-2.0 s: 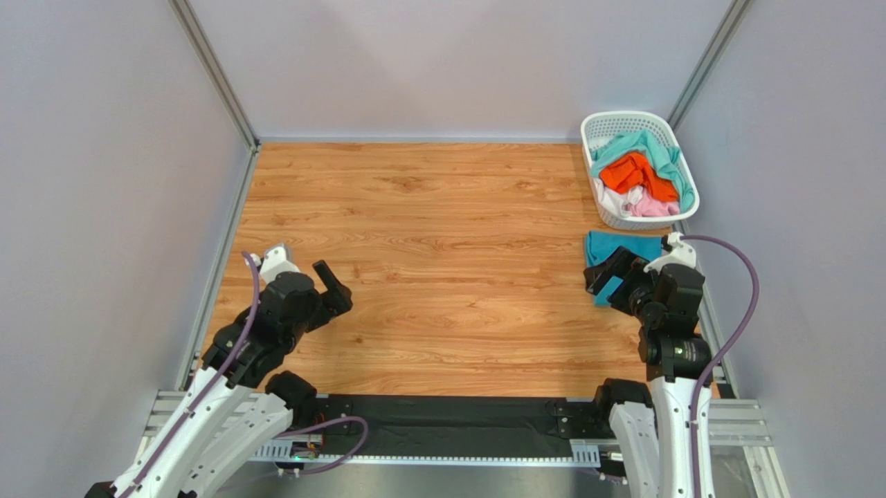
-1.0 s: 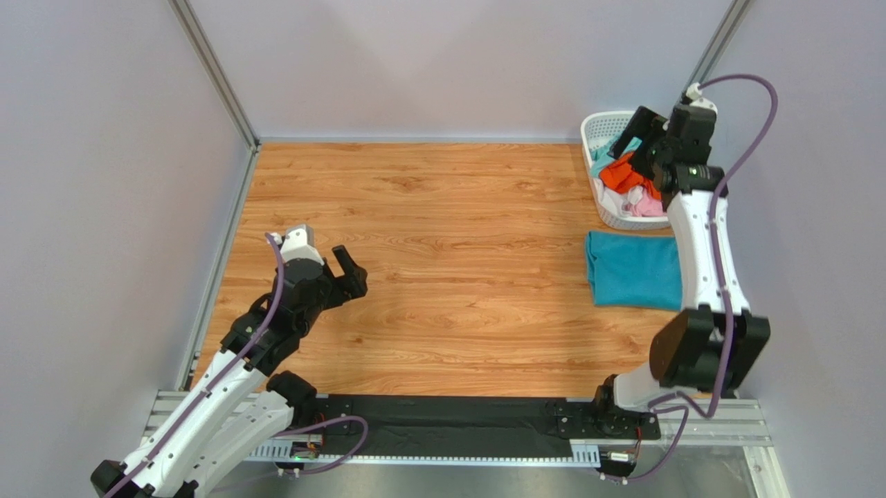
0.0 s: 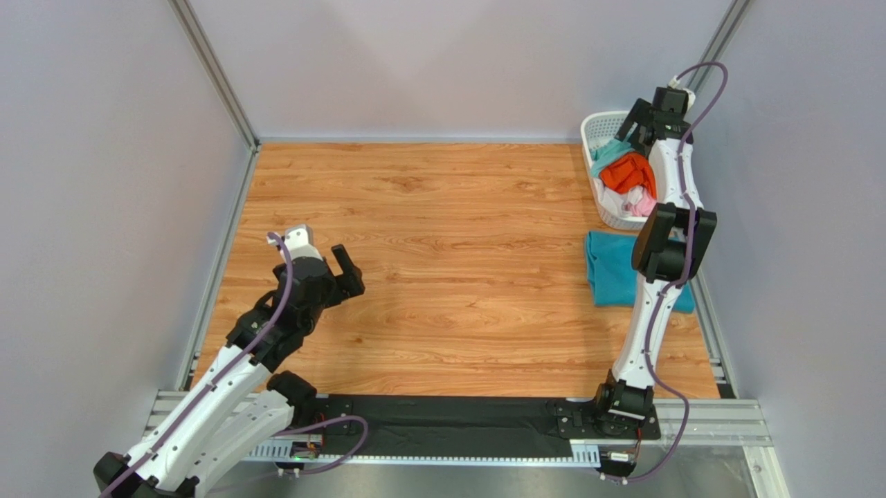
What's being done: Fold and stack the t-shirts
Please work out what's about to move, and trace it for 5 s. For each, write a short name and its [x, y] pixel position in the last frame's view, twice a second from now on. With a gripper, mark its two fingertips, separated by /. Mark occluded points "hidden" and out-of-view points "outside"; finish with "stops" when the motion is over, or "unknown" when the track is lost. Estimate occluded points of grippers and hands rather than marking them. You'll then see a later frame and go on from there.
mint green t-shirt: [642, 158] [642, 158] [642, 156] [641, 151] [645, 125] [618, 95] [501, 128] [404, 197] [450, 264] stops
robot's left gripper: [321, 282]/[359, 270] [322, 285]/[360, 274] [321, 285]/[359, 274] [320, 286]/[359, 274] [320, 286]/[359, 274] [322, 286]/[360, 275] [324, 285]/[362, 273] [324, 300]/[358, 284] [333, 318]/[368, 301] [345, 322]/[375, 308] [368, 303]/[375, 299]
robot's right gripper: [629, 138]/[657, 153] [638, 125]/[662, 136] [650, 134]/[650, 134] [653, 118]/[653, 118] [675, 50]/[675, 50] outside outside [491, 125]/[491, 125] [537, 220]/[537, 220] [541, 240]/[541, 240] [541, 255]/[541, 255]

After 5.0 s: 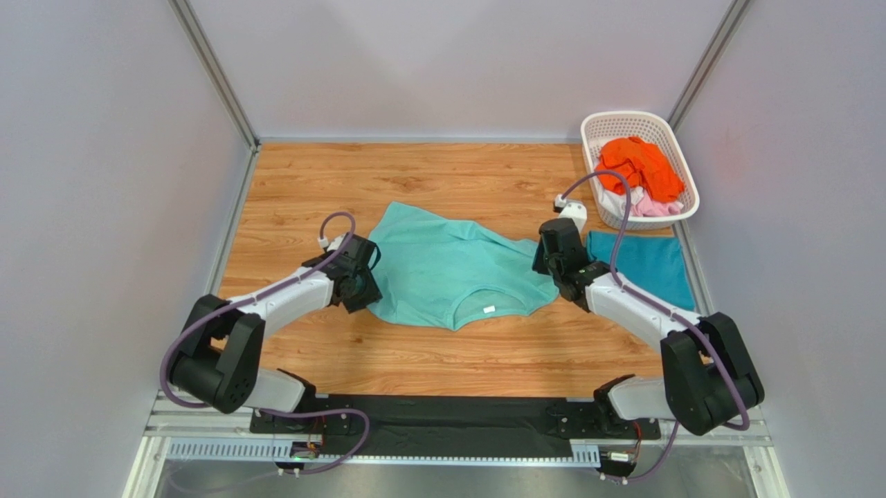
mint green t-shirt: [453, 268] [459, 277] [469, 279] [478, 272] [457, 170] [451, 232] [454, 266] [455, 268] [455, 267] [449, 262] [440, 259]
robot's left gripper: [364, 305]/[377, 299] [375, 287]/[375, 287] [347, 252]/[347, 252] [345, 195]/[345, 195] [336, 93]/[336, 93] [322, 247]/[323, 247] [308, 328]/[337, 300] [330, 323]/[357, 298] [337, 324]/[366, 300] [330, 305]/[359, 282] [327, 259]/[357, 241]
robot's right gripper: [541, 255]/[541, 255] [545, 249]/[545, 249] [571, 235]/[571, 235] [571, 185]/[571, 185] [547, 90]/[547, 90] [547, 233]/[547, 233] [530, 298]/[566, 301] [531, 300]/[566, 305] [555, 306]/[593, 318] [523, 311]/[560, 316] [470, 358]/[504, 347]

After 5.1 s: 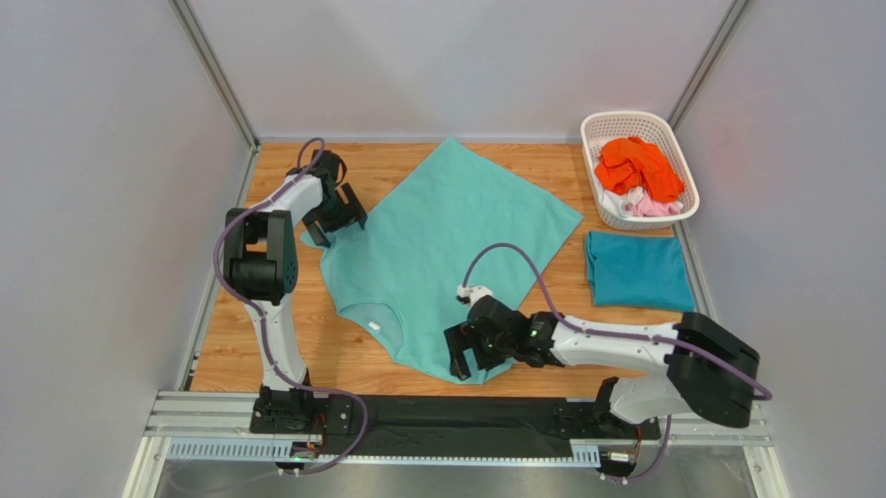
mint green t-shirt: [439, 259] [444, 261] [444, 261] [444, 261] [444, 267] [443, 273] [442, 272] [440, 271] [437, 278] stops
robot's left gripper: [332, 246]/[362, 229] [338, 207]/[369, 191] [337, 233]/[371, 217] [346, 295]/[380, 281] [342, 295]/[377, 282] [339, 294]/[374, 281] [335, 294]/[370, 282] [330, 281]/[364, 268] [336, 264]/[369, 252] [325, 258]/[360, 244] [340, 283]/[374, 270]
robot's right gripper: [451, 370]/[484, 355] [417, 365]/[449, 341] [459, 384]/[487, 360] [468, 380]/[487, 366] [463, 375]/[464, 375] [461, 375]/[492, 348] [494, 279]/[531, 278] [498, 265]/[532, 267] [497, 326]/[531, 331] [519, 289]/[557, 296] [516, 283]/[554, 289]

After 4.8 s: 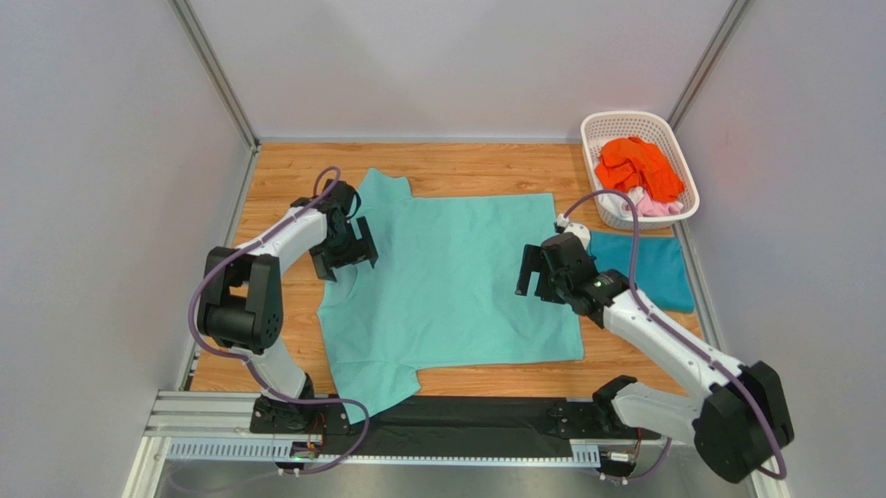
mint green t-shirt: [435, 285] [434, 278] [432, 259] [431, 248] stops
robot's left gripper: [337, 279]/[371, 266] [339, 271]/[372, 259] [340, 243]/[372, 232] [331, 246]/[365, 231] [329, 358]/[361, 335] [337, 363]/[358, 345] [342, 359]/[342, 359] [345, 350]/[345, 350] stops
robot's right gripper: [520, 284]/[559, 291] [509, 278]/[546, 283] [502, 248]/[536, 255] [510, 243]/[546, 249] [532, 290]/[567, 300] [533, 293]/[567, 303] [535, 297]/[570, 307] [536, 309]/[567, 318] [549, 322]/[564, 327] [549, 318]/[557, 321] [555, 319]/[555, 319]

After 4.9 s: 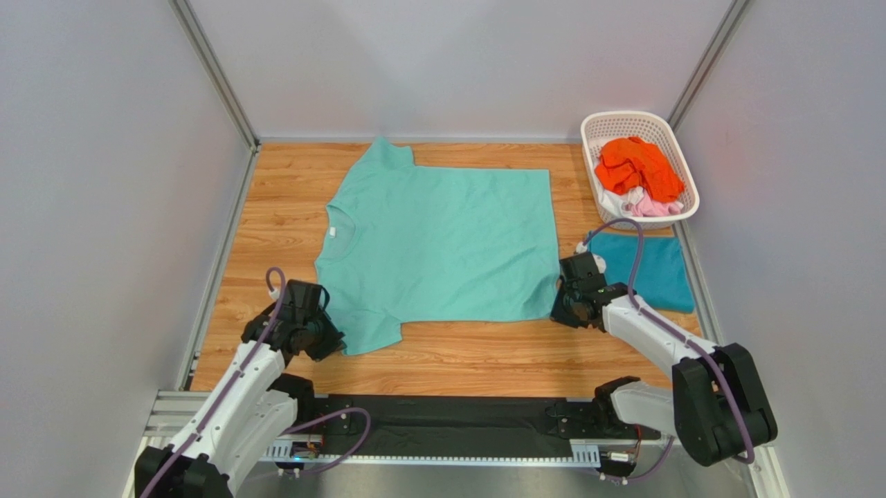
robot's left gripper: [343, 345]/[343, 345] [340, 341]/[340, 341] [339, 342]/[339, 342] [339, 342]/[339, 342] [333, 345]/[333, 345] [329, 342]/[329, 342] [333, 304]/[333, 304] [338, 258]/[338, 258] [343, 234]/[343, 234] [350, 222]/[350, 222] [348, 224]/[372, 210]
robot's right gripper: [555, 318]/[555, 318] [559, 325]/[559, 325] [554, 319]/[569, 325] [555, 315]/[557, 315] [558, 325]/[558, 325] [552, 336]/[552, 336] [550, 310]/[550, 310] [553, 284]/[553, 284] [555, 271]/[555, 271] [553, 264]/[553, 264] [547, 252]/[558, 257]

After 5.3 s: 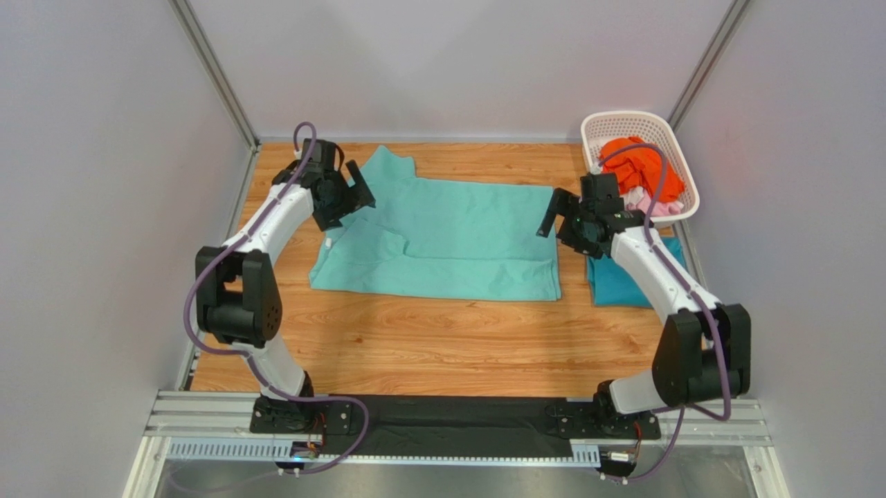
mint green t-shirt: [435, 234] [435, 234] [431, 241] [428, 273] [432, 298] stops
robot's left gripper: [343, 224]/[373, 205] [352, 261]/[382, 245] [358, 278]/[387, 262] [350, 323]/[377, 301] [342, 353]/[369, 327] [330, 340]/[358, 312] [330, 256]/[363, 234] [351, 204]/[383, 191] [356, 211]/[381, 203] [366, 212]/[371, 210] [373, 215]/[373, 215]
robot's right gripper: [540, 233]/[575, 248] [516, 269]/[549, 276] [507, 280]/[539, 287] [515, 316]/[547, 325] [524, 338]/[555, 353] [530, 311]/[563, 324] [542, 271]/[581, 282] [538, 277]/[577, 285] [536, 280]/[575, 287] [536, 280]/[574, 288] [535, 246]/[571, 254]

